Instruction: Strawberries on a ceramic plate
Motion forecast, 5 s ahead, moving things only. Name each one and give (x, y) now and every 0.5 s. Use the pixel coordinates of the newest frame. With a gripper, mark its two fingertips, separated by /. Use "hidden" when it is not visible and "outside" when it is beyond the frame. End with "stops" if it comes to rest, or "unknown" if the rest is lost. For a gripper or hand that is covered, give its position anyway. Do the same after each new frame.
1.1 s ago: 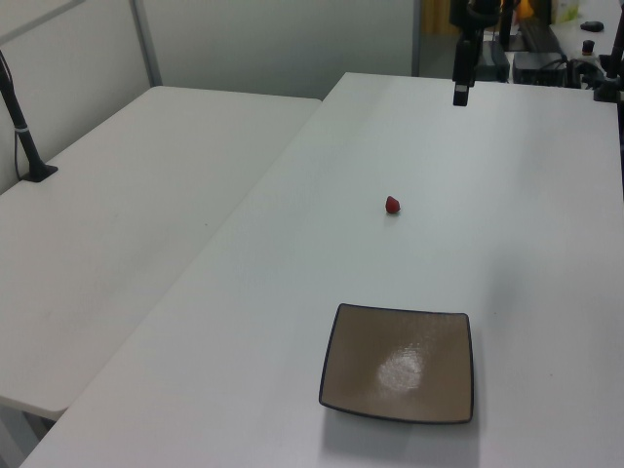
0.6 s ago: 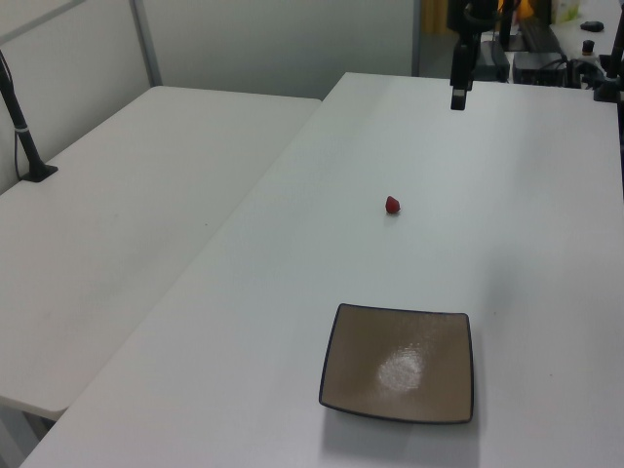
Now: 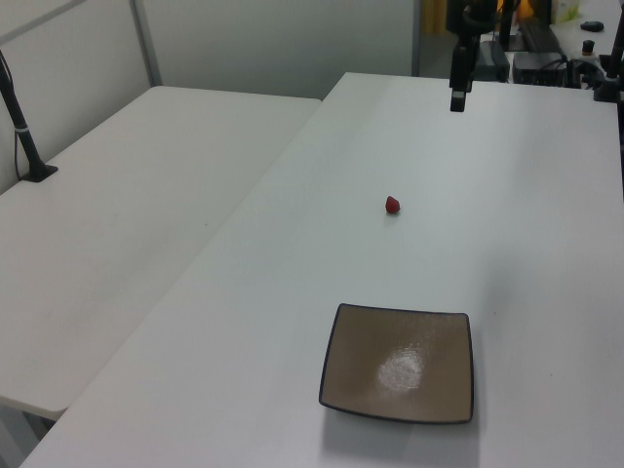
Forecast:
red strawberry: (392, 206) (392, 206) (392, 206) (392, 206) (392, 206) (392, 206) (392, 206) (392, 206) (392, 206) (392, 206) (399, 193)
gripper: (464, 93)/(457, 111) (462, 98)/(455, 117) (447, 98)/(438, 117) (422, 111)/(412, 130) (403, 134)/(391, 154) (393, 156)/(381, 175) (393, 178)/(382, 198) (387, 188)/(377, 209) (388, 199)/(384, 213) (392, 204)/(390, 215) (397, 202)/(396, 210)

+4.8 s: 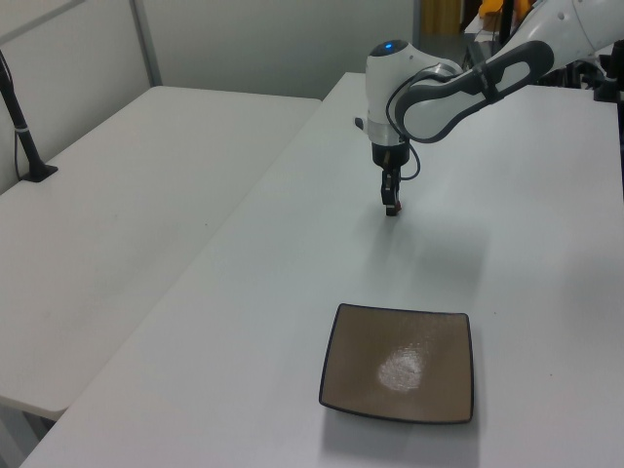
red strawberry: (394, 206) (403, 180) (418, 129) (428, 119) (434, 146) (427, 214) (410, 292) (402, 347) (400, 368) (397, 377) (397, 380)
gripper: (394, 206)/(392, 214) (403, 185)/(401, 194) (418, 129)/(416, 137) (425, 116)/(426, 123) (428, 142)/(430, 151) (429, 207)/(431, 218) (406, 303)/(406, 318) (400, 344)/(399, 359) (401, 360)/(399, 379) (398, 327)/(393, 369) (419, 213)/(410, 247)

